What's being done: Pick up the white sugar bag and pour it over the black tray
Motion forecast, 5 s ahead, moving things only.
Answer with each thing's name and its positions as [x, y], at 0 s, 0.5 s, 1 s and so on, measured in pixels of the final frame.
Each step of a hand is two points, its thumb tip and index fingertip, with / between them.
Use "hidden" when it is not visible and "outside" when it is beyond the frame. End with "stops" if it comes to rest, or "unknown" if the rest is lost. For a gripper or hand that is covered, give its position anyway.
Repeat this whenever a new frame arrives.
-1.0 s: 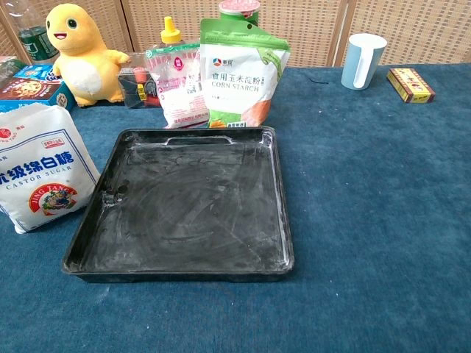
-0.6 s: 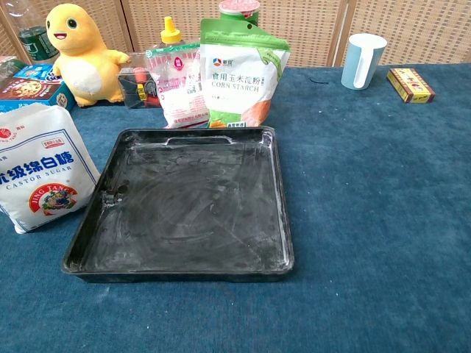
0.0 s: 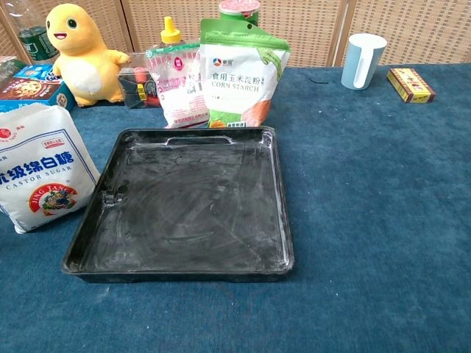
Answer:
white sugar bag: [40, 168] [40, 168] [46, 157] [43, 148] [36, 109] [59, 99] [81, 112] [91, 116] [89, 126] [81, 125] [77, 118]
left robot hand: outside [24, 224]/[4, 151] [52, 198]/[40, 151] [49, 184]/[42, 143] [22, 152]/[33, 114] [32, 127]/[59, 81] [59, 124]/[92, 91] [65, 115]/[109, 98] [67, 114]/[112, 106] [62, 110]/[107, 106] [56, 104]/[102, 99]

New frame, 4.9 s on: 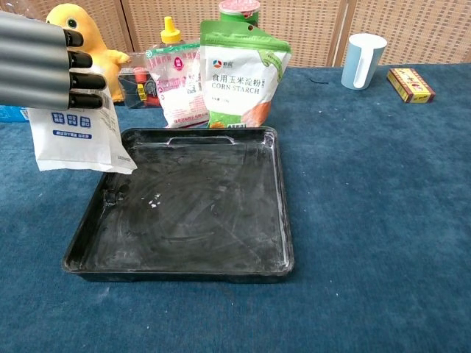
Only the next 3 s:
white sugar bag: [76, 121] [82, 108] [60, 100] [43, 105] [53, 148] [57, 165] [62, 196]
left robot hand: [57, 104]/[102, 102] [52, 102]/[100, 85] [45, 124]/[65, 90] [44, 136]/[46, 96] [56, 174]/[57, 101] [29, 183]/[21, 90] outside

